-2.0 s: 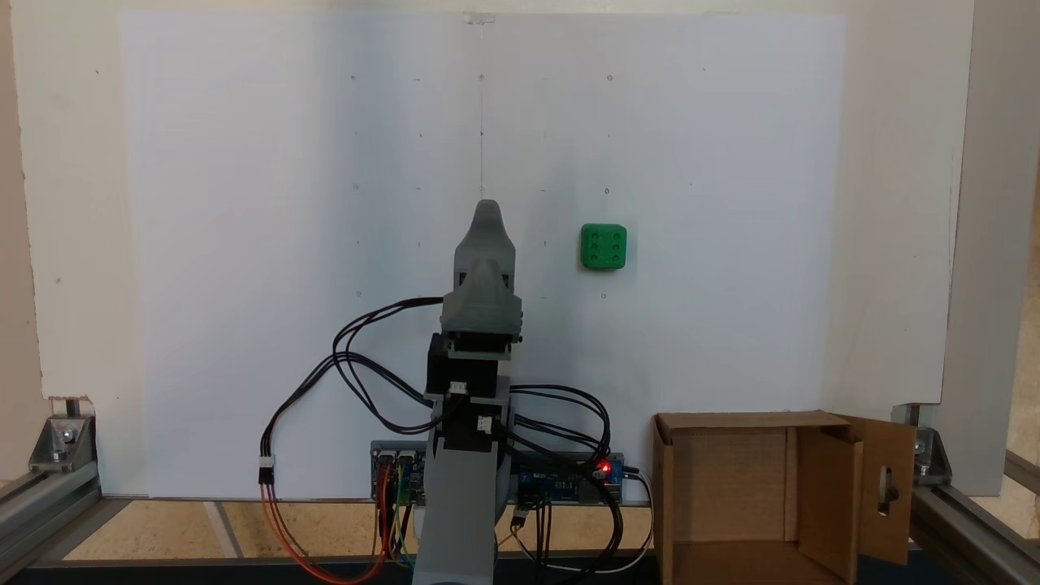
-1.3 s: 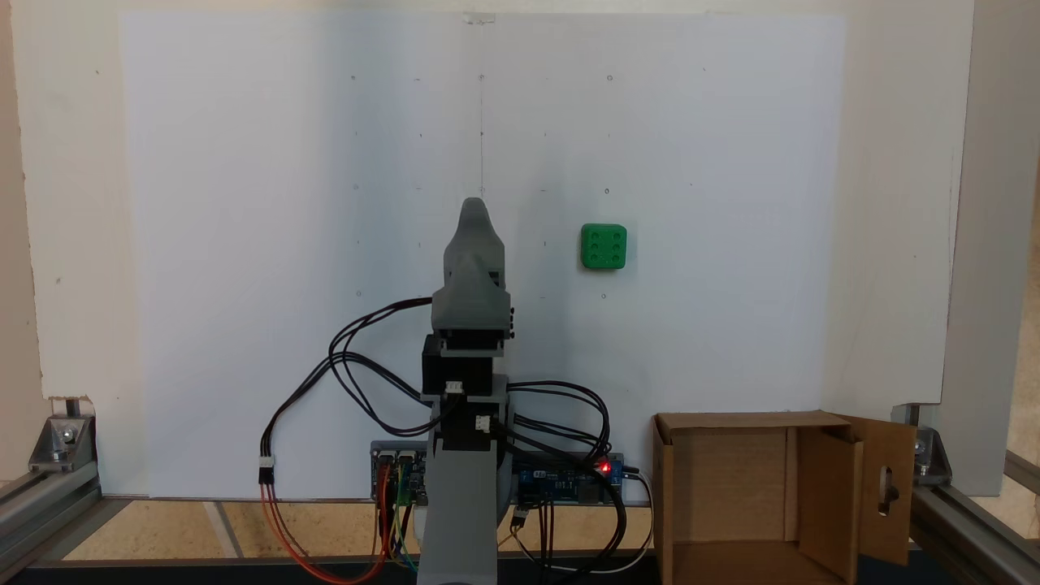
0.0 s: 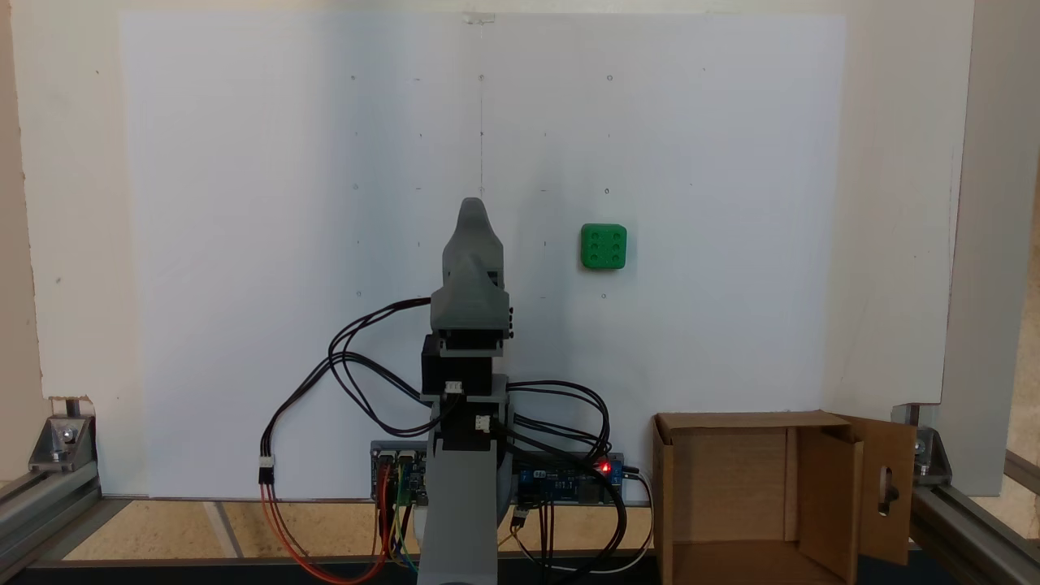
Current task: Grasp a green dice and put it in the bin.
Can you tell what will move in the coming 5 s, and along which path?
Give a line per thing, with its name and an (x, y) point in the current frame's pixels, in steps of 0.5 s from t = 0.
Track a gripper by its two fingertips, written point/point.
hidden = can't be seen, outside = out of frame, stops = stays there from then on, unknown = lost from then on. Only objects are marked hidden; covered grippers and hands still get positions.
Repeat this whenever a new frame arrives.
gripper: (462, 272)/(465, 232) (451, 206)/(456, 192) (507, 132)/(503, 162) (601, 223)/(564, 273) (570, 286)/(538, 350) (605, 230)/(584, 301) (607, 207)/(597, 279) (607, 205)/(598, 276) (609, 192)/(600, 260) (612, 184)/(603, 251) (610, 183)/(602, 248)

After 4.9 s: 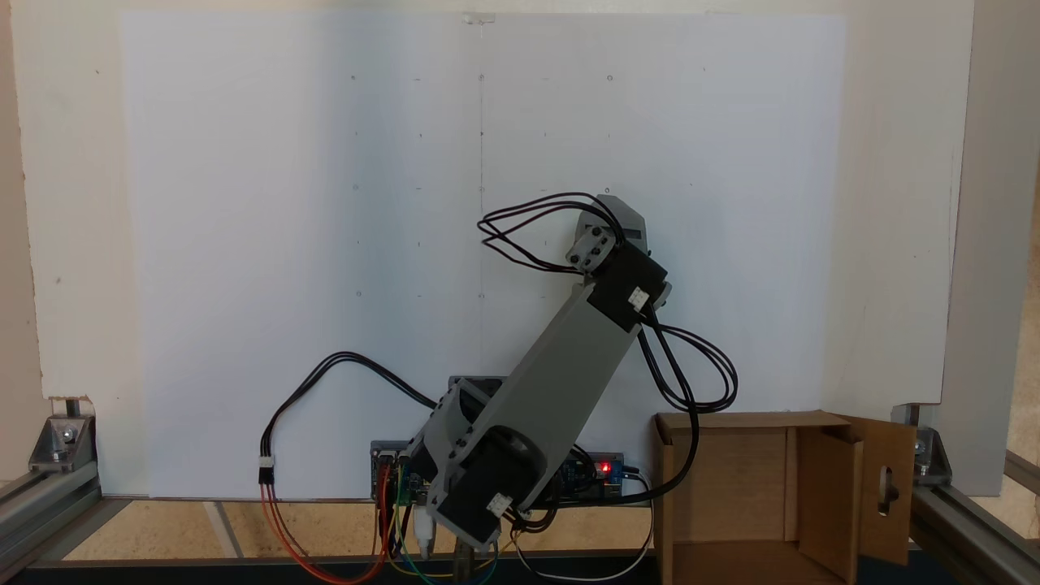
green dice: hidden hidden hidden hidden hidden (684, 330) (738, 483) (760, 472) stops
gripper: (609, 185)/(601, 250) (612, 182)/(604, 245) (617, 178)/(608, 239) (621, 179)/(612, 237) (597, 199)/(595, 230) (649, 208)/(635, 243) (804, 480)/(764, 482) (859, 506)/(783, 501) (991, 358)/(887, 359) (515, 129)/(507, 188) (451, 136)/(458, 174)

